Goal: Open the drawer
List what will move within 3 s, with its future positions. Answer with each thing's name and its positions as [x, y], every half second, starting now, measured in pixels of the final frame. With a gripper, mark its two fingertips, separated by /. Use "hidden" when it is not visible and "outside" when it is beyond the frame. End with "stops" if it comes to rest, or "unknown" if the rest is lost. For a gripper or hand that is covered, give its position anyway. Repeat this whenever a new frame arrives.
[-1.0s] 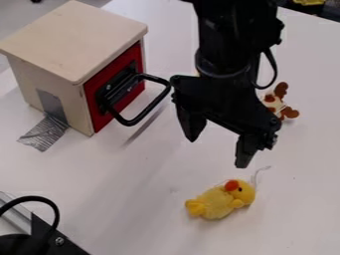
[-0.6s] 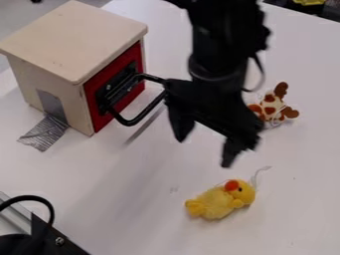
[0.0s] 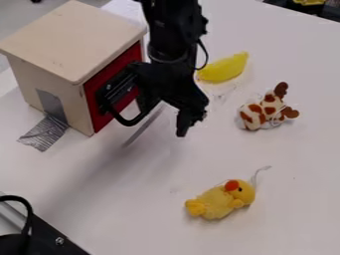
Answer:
red-fronted wooden drawer: [89, 76] [90, 75] [90, 75] [92, 75] [109, 82] [138, 92] [156, 99]
black robot gripper: [145, 116]/[180, 136] [141, 113]/[173, 132] [140, 111]/[166, 128] [145, 116]/[158, 124] [167, 122]/[175, 126] [204, 130]/[214, 134] [227, 134]/[237, 139]

